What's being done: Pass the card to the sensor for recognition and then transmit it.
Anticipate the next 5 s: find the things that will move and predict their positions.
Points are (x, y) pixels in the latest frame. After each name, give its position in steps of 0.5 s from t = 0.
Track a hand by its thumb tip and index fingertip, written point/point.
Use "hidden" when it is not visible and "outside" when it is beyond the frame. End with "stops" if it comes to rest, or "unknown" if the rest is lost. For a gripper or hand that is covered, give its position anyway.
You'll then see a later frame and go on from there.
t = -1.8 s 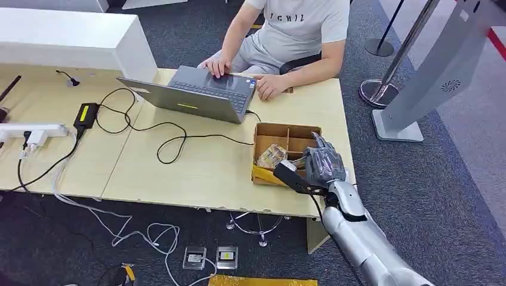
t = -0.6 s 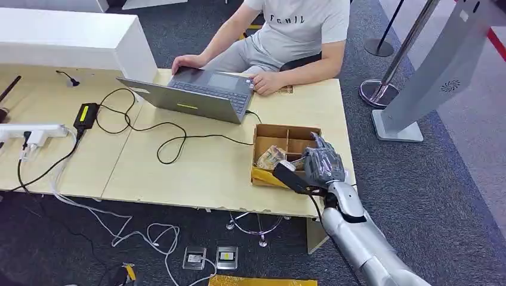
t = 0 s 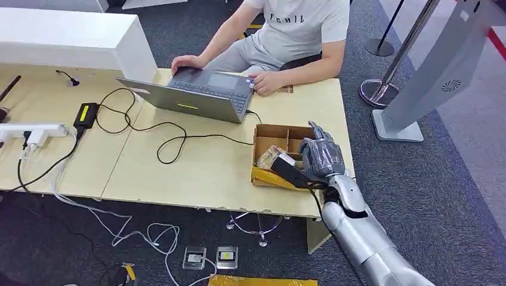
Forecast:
five-fingered robot hand: (300, 164)/(300, 152) (300, 154)/(298, 144) (300, 152)/(303, 119) (318, 129)/(324, 74) (328, 123)/(329, 65) (324, 135)/(322, 79) (321, 142)/(318, 86) (318, 151)/(316, 100) (313, 161)/(315, 119) (311, 168)/(316, 126) (308, 172)/(315, 131)
human hand on the left: (188, 65)/(172, 74) (188, 65)/(172, 75) (188, 65)/(172, 75) (187, 65)/(172, 74) (200, 66)/(185, 70) (208, 65)/(196, 67) stops

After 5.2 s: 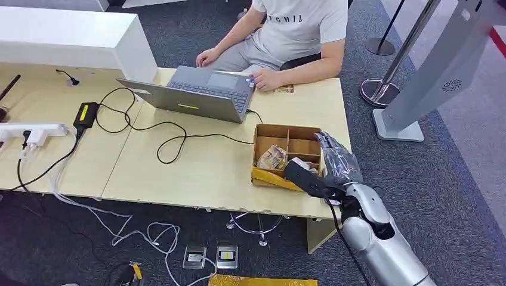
five-fingered robot hand: (308, 174)/(315, 134) (306, 176)/(311, 137) (302, 177)/(307, 136) (299, 176)/(304, 136) (297, 175)/(303, 134) (296, 172)/(303, 133) (295, 168)/(300, 136) (294, 165)/(297, 143) (293, 162)/(295, 147) (293, 164)/(295, 142) (293, 166)/(294, 138)

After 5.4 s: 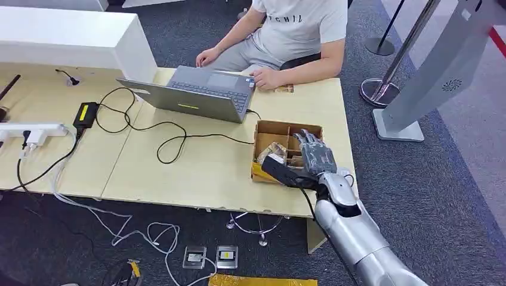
five-fingered robot hand: (293, 167)/(294, 134) (298, 155)/(300, 117) (304, 143)/(307, 100) (302, 154)/(304, 113) (304, 159)/(308, 119) (304, 162)/(310, 125) (303, 163)/(308, 129) (303, 162)/(305, 145) (300, 164)/(300, 151) (297, 168)/(298, 143) (297, 168)/(299, 139)

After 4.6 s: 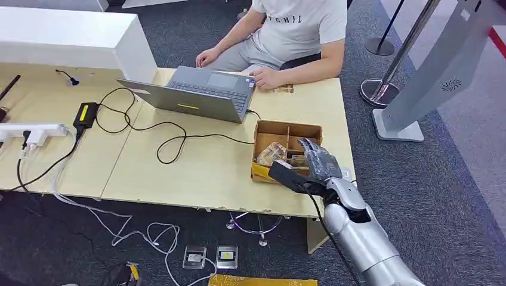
small printed card: (300, 160) (300, 160) (300, 160) (300, 164) (299, 166) (301, 153) (307, 127) (311, 109) (314, 80) (302, 78) (289, 76)
five-fingered robot hand: (296, 169)/(298, 141) (297, 168)/(300, 139) (298, 168)/(299, 148) (301, 168)/(300, 160) (300, 169)/(299, 162) (304, 155)/(301, 147) (313, 127)/(307, 120) (316, 110)/(310, 103) (321, 87)/(317, 77) (319, 102)/(319, 77) (317, 116)/(321, 76)
human hand on the right: (251, 74)/(254, 81) (251, 74)/(254, 81) (251, 74)/(254, 81) (251, 74)/(254, 81) (251, 73)/(255, 80) (252, 72)/(256, 79) (264, 72)/(266, 81) (304, 79)/(301, 95) (305, 76)/(306, 85) (298, 75)/(296, 83) (292, 73)/(287, 81)

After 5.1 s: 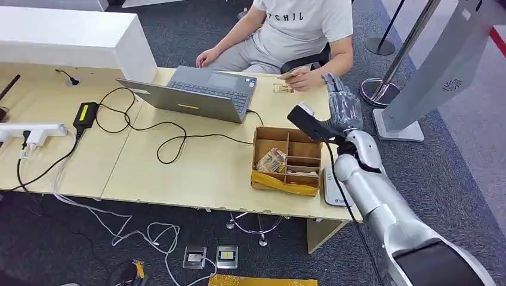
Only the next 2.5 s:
small printed card: (287, 76) (285, 82) (284, 88) (282, 91) stops
human hand on the left: (208, 63)/(199, 68) (219, 66)/(209, 72) (230, 68)/(218, 77) stops
human hand on the right: (290, 73)/(285, 81) (288, 79)/(286, 86) (286, 85)/(287, 90) (284, 88)/(286, 93) stops

